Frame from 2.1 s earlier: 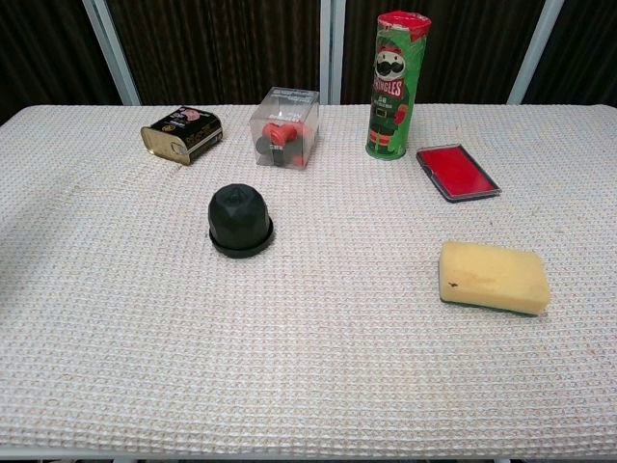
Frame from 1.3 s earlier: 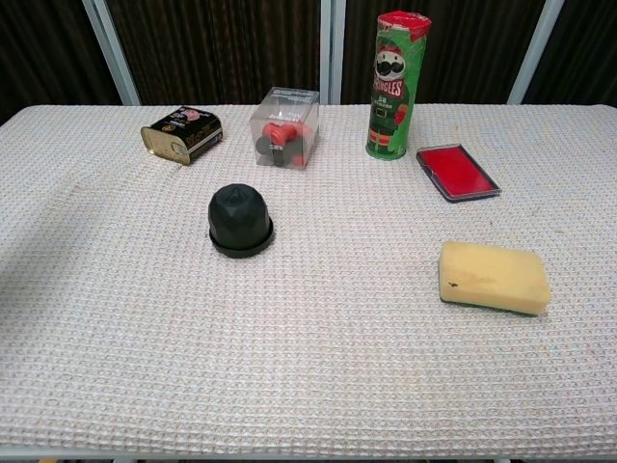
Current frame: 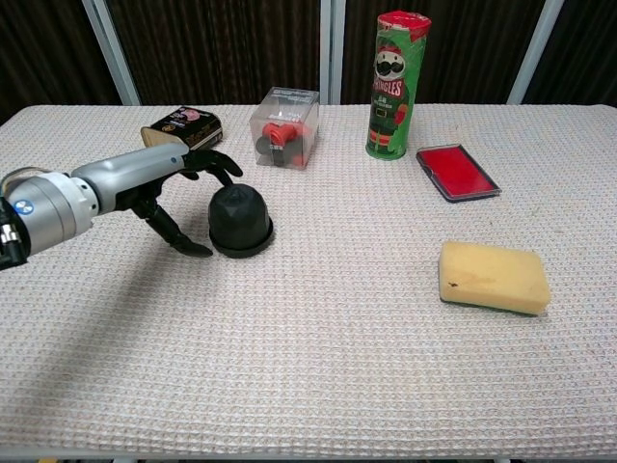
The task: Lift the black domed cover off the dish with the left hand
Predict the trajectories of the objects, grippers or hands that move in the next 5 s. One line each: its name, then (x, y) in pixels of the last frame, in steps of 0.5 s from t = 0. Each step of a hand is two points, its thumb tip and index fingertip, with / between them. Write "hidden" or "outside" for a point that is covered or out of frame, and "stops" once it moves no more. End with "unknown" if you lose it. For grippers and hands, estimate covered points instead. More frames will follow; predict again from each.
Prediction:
black domed cover: (239, 217) (239, 217) (239, 217) (239, 217) (239, 217) (239, 217) (242, 205) (219, 182) (192, 155) hidden hidden
black round dish: (241, 233) (241, 233) (241, 233) (241, 233) (241, 233) (241, 233) (245, 222) (223, 200) (174, 105) (141, 1) hidden
left robot hand: (211, 254)/(241, 175) (225, 251)/(254, 178) (229, 261)/(257, 189) (234, 265)/(261, 193) (236, 263)/(263, 192) (240, 258)/(265, 192) (243, 244)/(266, 189) (222, 223)/(241, 162) (195, 200)/(216, 134) outside outside

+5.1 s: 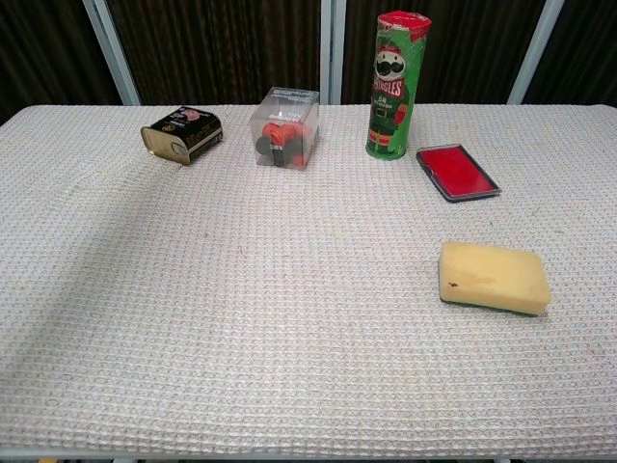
black domed cover: hidden (138, 137) (140, 135) (227, 135) (116, 92) (201, 159) (152, 115) (232, 171) (183, 146) (194, 186) (186, 191)
black round dish: hidden (145, 156) (147, 155) (232, 156) (121, 110) (206, 179) (157, 136) (238, 195) (189, 165) (200, 205) (191, 209)
left robot hand: outside (134, 182)/(157, 106) (140, 183)/(161, 105) (227, 189)/(245, 101) (119, 135)/(130, 68) (196, 210)/(223, 128) (152, 163)/(170, 88) (225, 232)/(263, 130) (183, 196)/(206, 117) (192, 237)/(216, 154) (188, 235)/(204, 166)

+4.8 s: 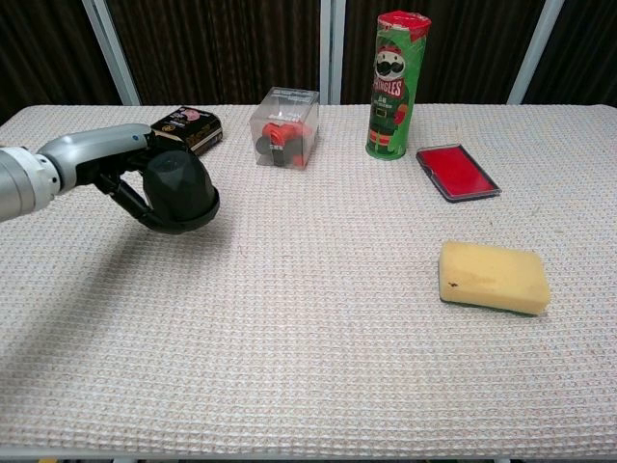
black domed cover: (178, 185) (197, 200) (201, 210) (200, 212) (202, 215) (202, 215) (201, 199) (154, 170) (128, 177) (135, 192) (135, 192)
black round dish: (184, 204) (200, 217) (204, 225) (203, 227) stops
left robot hand: (180, 231)/(196, 159) (200, 241)/(216, 177) (203, 249)/(221, 187) (199, 247)/(222, 188) (195, 244)/(223, 190) (193, 240)/(218, 188) (191, 219)/(213, 167) (147, 192)/(163, 137) (120, 198)/(135, 144) (125, 172)/(134, 90) (27, 225)/(56, 122)

